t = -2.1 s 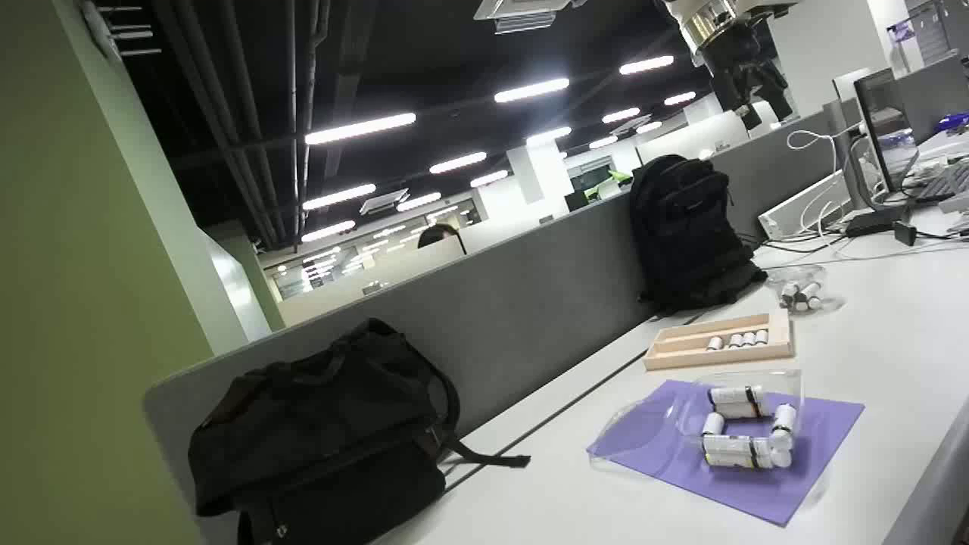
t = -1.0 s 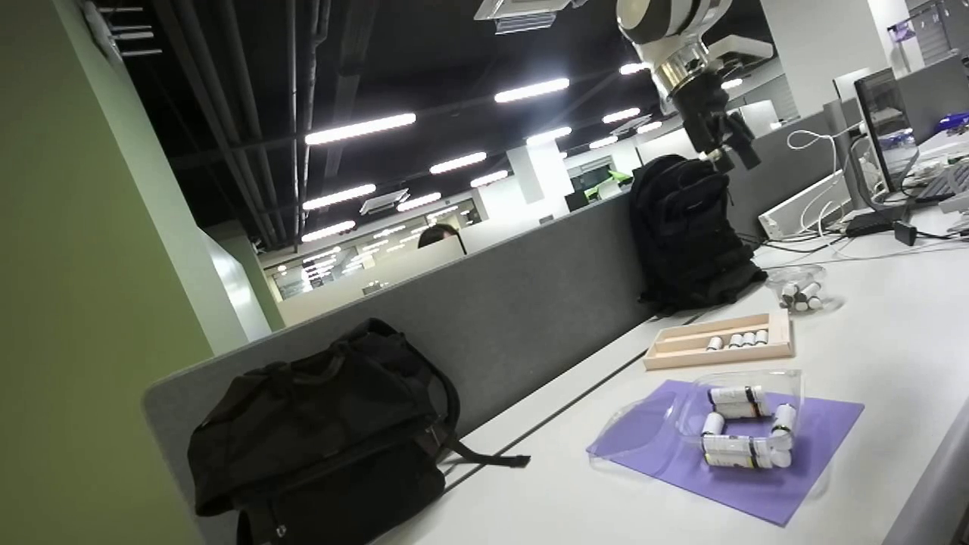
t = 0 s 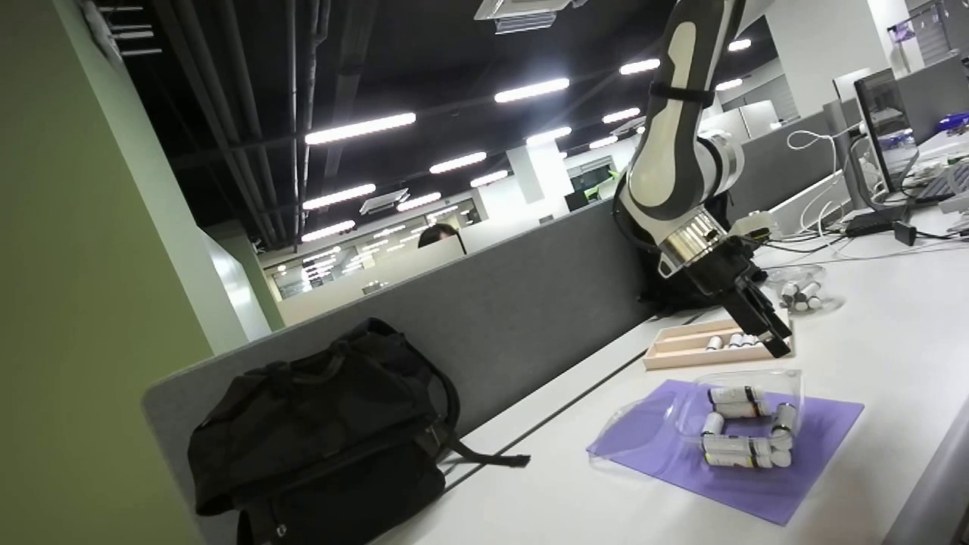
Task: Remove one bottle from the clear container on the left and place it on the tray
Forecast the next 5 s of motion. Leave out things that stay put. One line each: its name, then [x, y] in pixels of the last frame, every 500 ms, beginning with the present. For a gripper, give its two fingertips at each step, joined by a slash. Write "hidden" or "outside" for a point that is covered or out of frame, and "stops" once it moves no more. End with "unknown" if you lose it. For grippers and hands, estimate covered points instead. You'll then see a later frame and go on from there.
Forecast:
black robot gripper: [780, 356]/[789, 336] [777, 380]/[782, 356] [764, 393]/[766, 366] [752, 407]/[753, 377] [747, 416]/[750, 386] [749, 414]/[751, 389] [755, 410]/[755, 390] [760, 405]/[760, 390] [764, 405]/[762, 393] [767, 410]/[764, 398] [751, 392]/[751, 380]

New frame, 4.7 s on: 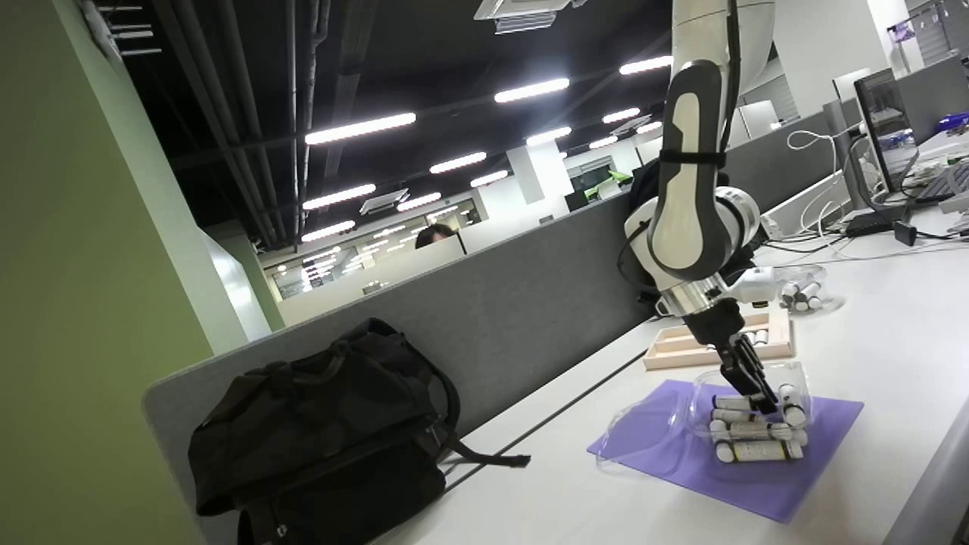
small white bottle with dark band: [739, 403] [712, 365] [695, 325] [678, 286] [651, 265] [645, 258] [648, 258] [654, 268] [669, 300] [679, 321] [684, 332]
black robot gripper: [768, 412]/[765, 400] [737, 374]/[739, 362] [713, 334]/[719, 325] [688, 295]/[697, 288] [652, 272]/[664, 270] [642, 264]/[657, 264] [642, 261]/[658, 264] [647, 270]/[663, 275] [661, 304]/[677, 310] [670, 325]/[687, 332] [672, 332]/[693, 338]

